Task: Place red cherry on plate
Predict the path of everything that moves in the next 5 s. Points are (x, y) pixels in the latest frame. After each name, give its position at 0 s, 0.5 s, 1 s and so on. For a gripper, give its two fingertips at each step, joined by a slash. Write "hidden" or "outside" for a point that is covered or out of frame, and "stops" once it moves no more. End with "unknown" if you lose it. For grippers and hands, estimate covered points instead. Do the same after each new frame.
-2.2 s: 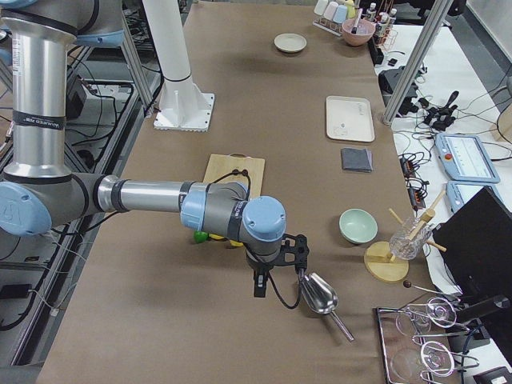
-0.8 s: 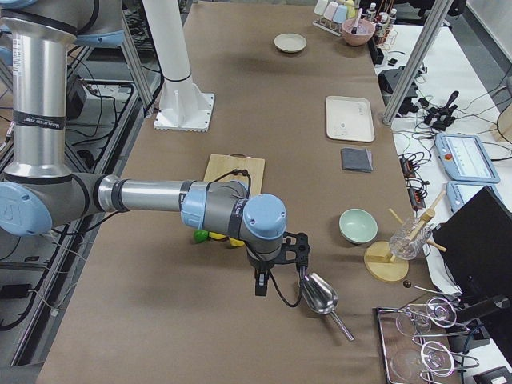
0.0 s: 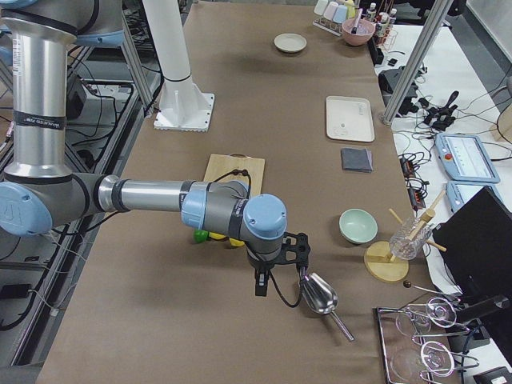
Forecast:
round cream plate: (290, 43) (290, 43) (290, 43) (290, 43) (290, 43) (291, 44) (291, 44) (291, 45) (306, 42) (301, 60) (293, 81)
robot's left gripper: outside outside/(293, 5) (291, 17)/(288, 22) (289, 29)/(286, 34) (287, 34)/(284, 39) (286, 37)/(284, 40) (286, 39)/(286, 40) (291, 40)/(291, 40) (302, 36)/(302, 37) (305, 51)/(305, 51) (292, 80)/(292, 80)
robot's right gripper: (263, 257)/(261, 288) (262, 258)/(260, 290) (260, 259)/(258, 290) (260, 258)/(258, 289) (261, 257)/(259, 289) (262, 257)/(260, 289) (263, 257)/(261, 288) (264, 255)/(263, 287) (267, 252)/(266, 283) (276, 235)/(276, 266) (291, 210)/(290, 237)

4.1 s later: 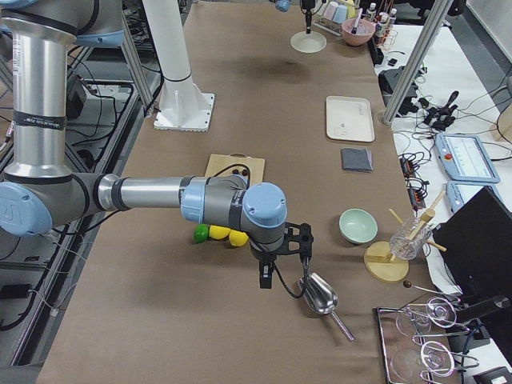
round cream plate: (308, 42) (300, 63) (291, 85) (283, 106) (281, 109) (279, 111) stops
robot's left gripper: (304, 37)/(304, 37) (304, 57)/(304, 57) (289, 83)/(290, 83) (278, 99)/(278, 99) (272, 104)/(273, 104) (272, 101)/(272, 102) (276, 91)/(277, 96) (289, 84)/(289, 89) (295, 79)/(294, 86) stops
robot's right gripper: (268, 250)/(267, 282) (279, 232)/(279, 262) (292, 205)/(290, 232) (291, 181)/(288, 205) (290, 168)/(286, 190) (284, 155)/(280, 176) (275, 152)/(271, 171) (262, 152)/(257, 169) (253, 160)/(248, 176) (249, 163)/(244, 178) (246, 169)/(242, 179)

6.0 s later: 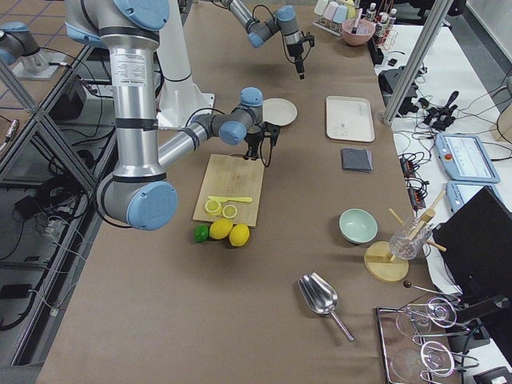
pair of dark red cherries: (250, 157) (259, 138) (269, 120) (273, 111) (271, 112) stops
robot's left gripper: (300, 74)/(300, 80) (307, 62)/(306, 70) (313, 44)/(312, 54) (316, 27)/(314, 37) (314, 22)/(313, 31) (310, 20)/(309, 29) (308, 5)/(305, 13) outside outside outside outside/(288, 0)
robot's right gripper: (256, 155)/(255, 158) (267, 125)/(266, 128) (276, 113)/(275, 116) (279, 112)/(278, 115) (274, 112)/(274, 115) (277, 102)/(275, 113) (288, 108)/(285, 122) (293, 152)/(292, 168) (284, 211)/(285, 234) (266, 271)/(266, 301) (267, 277)/(265, 309)

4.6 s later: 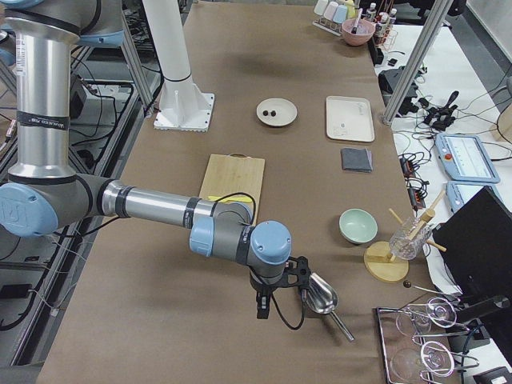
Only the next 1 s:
robot's right gripper: (263, 278)/(262, 310) (271, 270)/(268, 301) (276, 257)/(272, 287)

